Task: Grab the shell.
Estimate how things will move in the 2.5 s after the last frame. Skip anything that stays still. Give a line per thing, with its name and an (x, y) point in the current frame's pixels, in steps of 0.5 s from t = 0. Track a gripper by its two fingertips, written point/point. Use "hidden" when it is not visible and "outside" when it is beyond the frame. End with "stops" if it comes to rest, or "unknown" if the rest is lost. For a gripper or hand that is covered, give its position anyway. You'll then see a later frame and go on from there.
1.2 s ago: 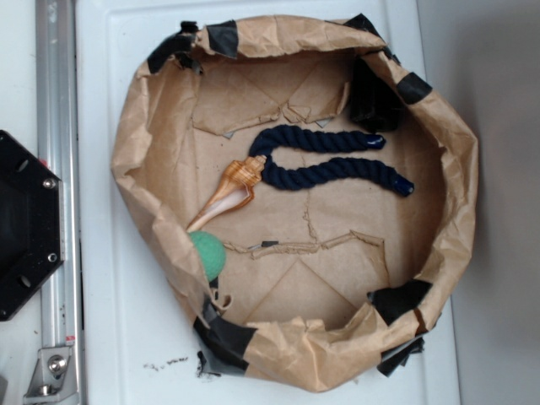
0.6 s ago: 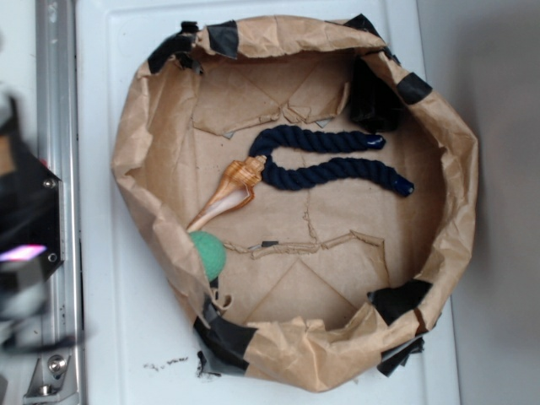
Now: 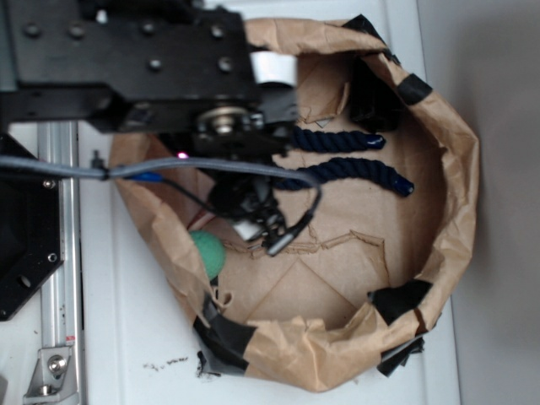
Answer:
black robot gripper: (270, 230)/(211, 122) (283, 227)/(233, 131) (268, 226)/(226, 139) (281, 232)/(250, 155) (294, 238)/(275, 171) (306, 244)/(299, 187)

